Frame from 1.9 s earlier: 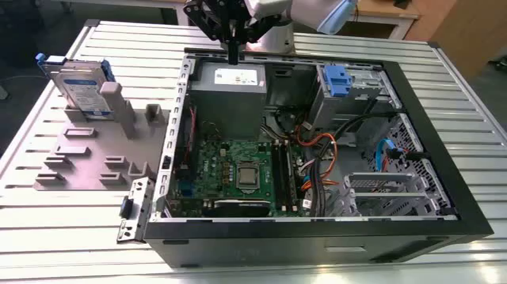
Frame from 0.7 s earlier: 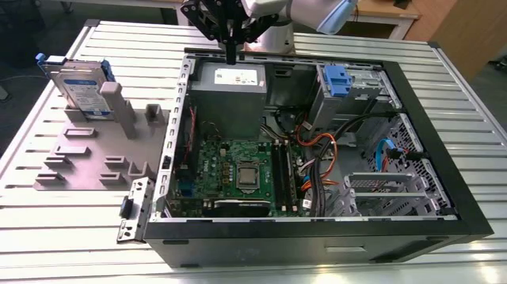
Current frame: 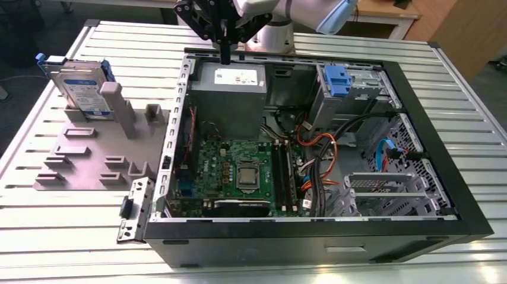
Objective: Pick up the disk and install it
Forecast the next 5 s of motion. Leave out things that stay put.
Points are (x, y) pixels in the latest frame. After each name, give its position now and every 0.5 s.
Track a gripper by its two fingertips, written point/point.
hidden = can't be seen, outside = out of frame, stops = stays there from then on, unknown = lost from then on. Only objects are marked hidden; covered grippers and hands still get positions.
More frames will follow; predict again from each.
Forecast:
gripper: (229, 63)/(229, 63) (229, 63)/(228, 63) (228, 63)/(227, 63) (227, 63)/(226, 63) (226, 63)/(226, 63) (225, 63)/(225, 63) (224, 63)/(224, 63) (223, 63)/(223, 63) (222, 63)/(222, 63) (220, 63)/(220, 63) (218, 63)/(218, 63)

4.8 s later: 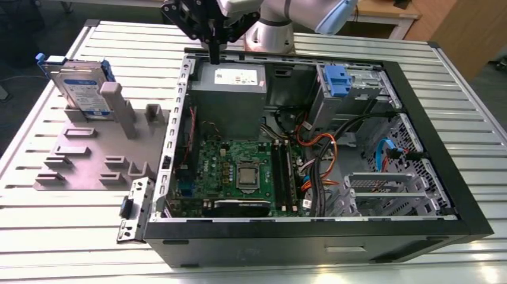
gripper: (219, 63)/(219, 63) (216, 63)/(216, 63) (212, 63)/(212, 63) (211, 63)/(211, 62) (211, 62)/(210, 62) (210, 62)/(209, 62) (208, 62)/(208, 62) stops

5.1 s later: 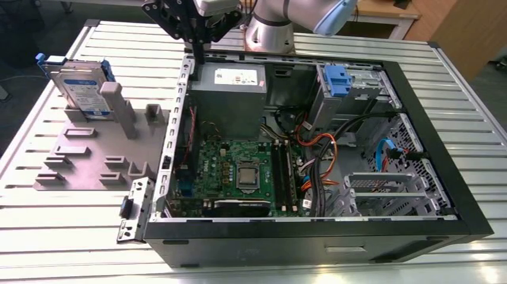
gripper: (204, 62)/(204, 62) (203, 62)/(202, 62) (201, 62)/(201, 62) (199, 62)/(199, 62) (197, 62)/(197, 62) (196, 62)/(196, 62) (195, 62)/(194, 62) stops

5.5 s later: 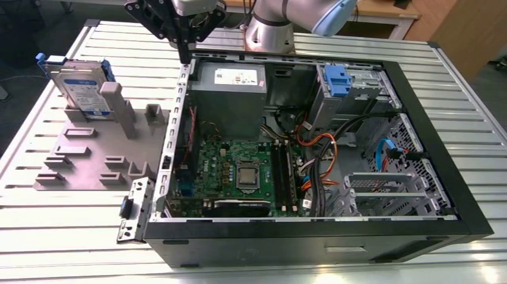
gripper: (191, 62)/(190, 62) (190, 62)/(189, 62) (189, 62)/(188, 62) (188, 62)/(187, 62) (187, 62)/(186, 62) (186, 62)/(185, 62) (185, 62)/(185, 62) (184, 62)/(184, 62) (180, 62)/(180, 62) stops

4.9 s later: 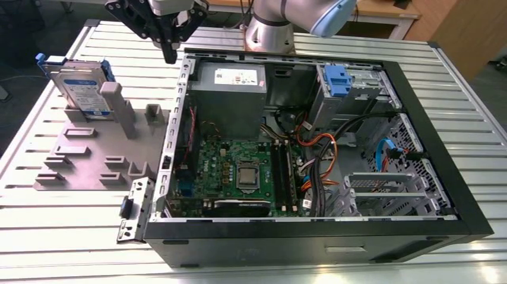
gripper: (176, 62)/(176, 62) (175, 62)/(175, 62) (174, 62)/(173, 62) (172, 62)/(172, 62) (170, 62)/(170, 62) (169, 61)/(169, 61) (169, 61)/(169, 61) (168, 61)/(168, 61) stops

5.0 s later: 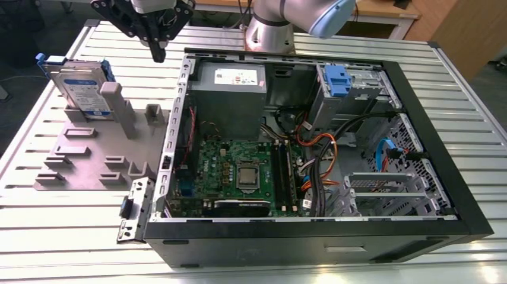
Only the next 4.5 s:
gripper: (165, 61)/(164, 61) (162, 61)/(162, 61) (160, 61)/(159, 61) (159, 61)/(159, 61) (158, 61)/(158, 61) (156, 60)/(156, 60) (155, 60)/(154, 60) (152, 59)/(151, 59) stops

